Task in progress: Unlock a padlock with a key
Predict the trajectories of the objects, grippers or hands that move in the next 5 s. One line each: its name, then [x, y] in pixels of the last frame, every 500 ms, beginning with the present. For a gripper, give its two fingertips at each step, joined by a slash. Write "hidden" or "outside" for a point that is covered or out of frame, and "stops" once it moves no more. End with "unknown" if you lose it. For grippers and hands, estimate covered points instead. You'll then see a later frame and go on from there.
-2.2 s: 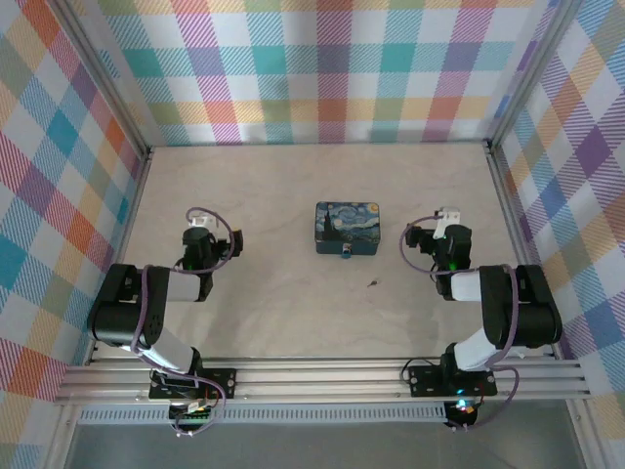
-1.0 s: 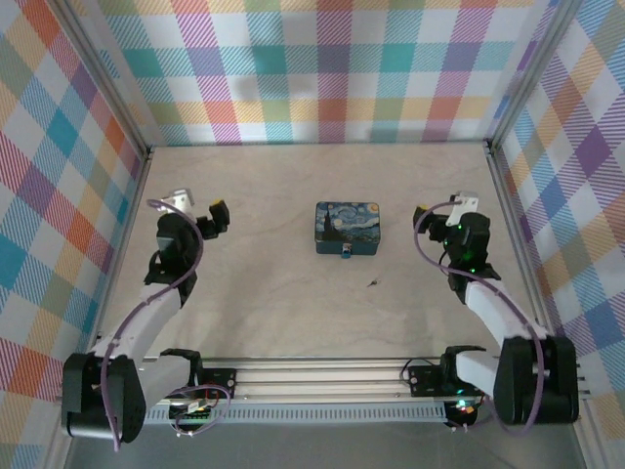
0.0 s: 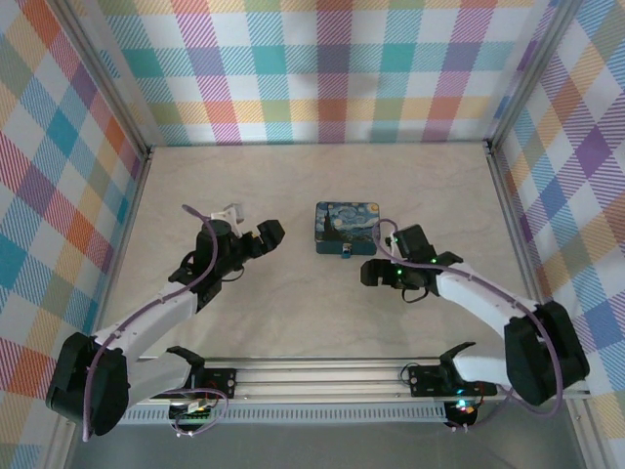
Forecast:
robot's left gripper: [257, 230]/[281, 222] [256, 229]/[280, 222] [256, 231]/[281, 223] [256, 231]/[281, 223] [256, 231]/[281, 223] [255, 231]/[280, 223] [254, 232]/[280, 224] [254, 232]/[278, 221] [269, 242]/[282, 220] [298, 239]/[298, 212] [311, 233]/[309, 211]
robot's right gripper: [367, 273]/[395, 273] [364, 266]/[386, 267] [367, 272]/[382, 272] [368, 274]/[381, 275] [370, 277]/[379, 277] [373, 278]/[378, 279] [372, 279]/[373, 279] [368, 273]/[368, 273] [361, 252]/[362, 252] [331, 222]/[331, 222] [304, 225]/[304, 225]

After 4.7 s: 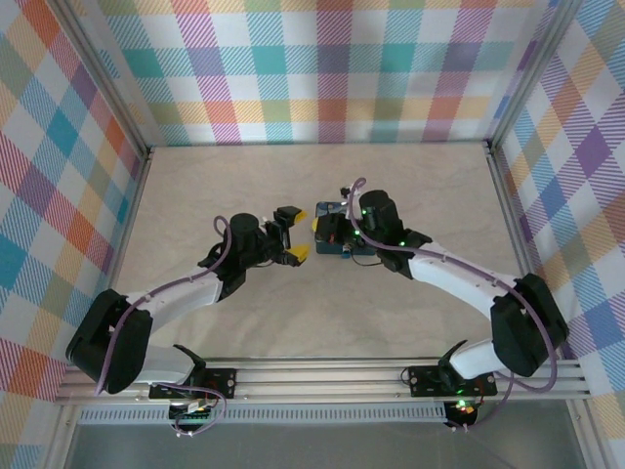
small metal key: hidden hidden hidden hidden hidden hidden [293, 203] [304, 204] [309, 204] [309, 203] hidden
robot's left gripper: [309, 237]/[307, 211] [311, 231]/[308, 212] [312, 229]/[309, 212] [311, 226]/[310, 216] [311, 222]/[310, 220] [306, 218]/[306, 218] [290, 182]/[290, 182] [306, 187]/[306, 187] [309, 185]/[309, 185] [307, 184]/[308, 184] [303, 185]/[309, 186]
robot's right gripper: [315, 219]/[315, 219] [303, 226]/[303, 226] [309, 226]/[309, 226] [311, 228]/[311, 228] [314, 227]/[314, 227] [317, 228]/[322, 228] [320, 221]/[328, 215] [312, 208]/[316, 200] [311, 204]/[313, 201] [312, 201]/[312, 201] [316, 208]/[317, 208]

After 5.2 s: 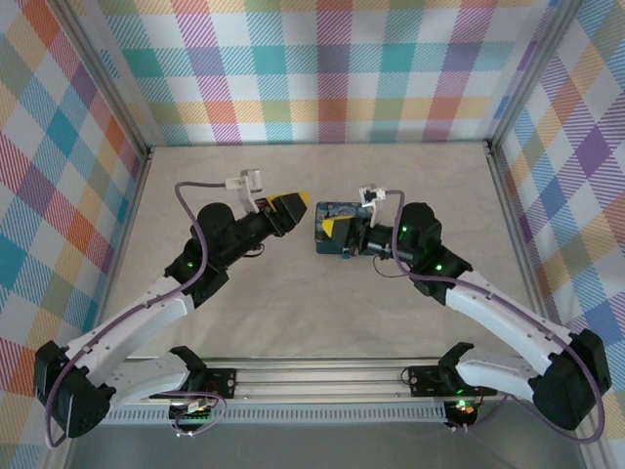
blue Starry Night tin box: [347, 228] [347, 228] [347, 228] [337, 233] [324, 240] [311, 246] stops
small blue padlock: [346, 253] [346, 253] [346, 253] [334, 258] [319, 264] [305, 271] [304, 271] [304, 271] hidden hidden hidden
robot's left gripper: [292, 189]/[304, 190] [302, 210]/[327, 210] [360, 215]/[384, 219] [364, 221]/[388, 225] [345, 230]/[369, 235] [325, 239]/[349, 243] [300, 230]/[324, 233] [277, 262]/[299, 266] [285, 258]/[305, 265] [290, 263]/[306, 270] [296, 265]/[310, 270]
robot's right gripper: [326, 218]/[326, 218] [370, 235]/[370, 235] [411, 246]/[411, 246] [412, 250]/[412, 250] [403, 253]/[404, 253] [375, 257]/[375, 257] [347, 261]/[347, 261] [329, 259]/[329, 259] [327, 251]/[327, 251] stops

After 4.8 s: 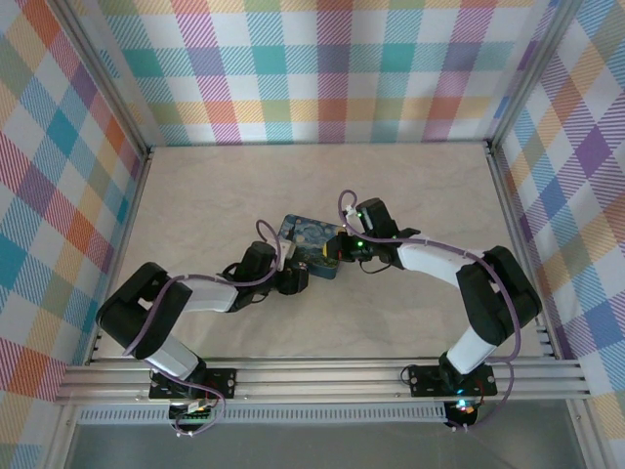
small metal key: hidden hidden hidden hidden hidden hidden [335, 280] [329, 270] [323, 260] [322, 257] [325, 268]
robot's left gripper: [294, 265]/[309, 271] [300, 264]/[312, 269] [302, 264]/[312, 268] [305, 265]/[315, 268] [306, 264]/[313, 266] [310, 260]/[317, 261] [316, 255]/[323, 255] stops
robot's right gripper: [326, 248]/[326, 248] [326, 248]/[326, 248] [326, 248]/[326, 248] [325, 248]/[326, 248] [326, 247]/[326, 247] [340, 260]/[340, 260] [339, 280]/[339, 280] [333, 274]/[333, 274] [329, 270]/[329, 270] [326, 267]/[326, 267] [329, 272]/[329, 271]

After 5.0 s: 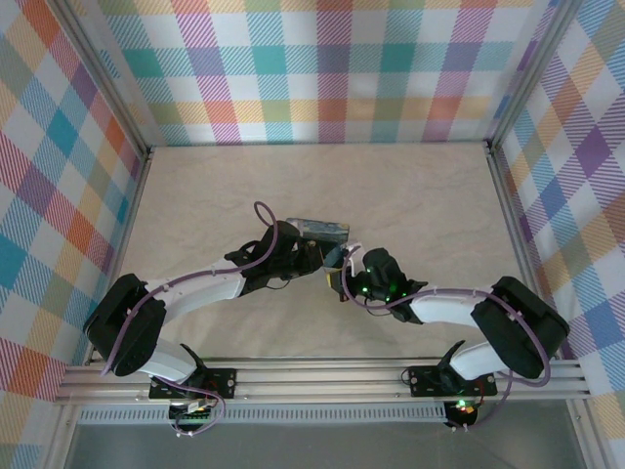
small metal key: [325, 268] [323, 260] stops

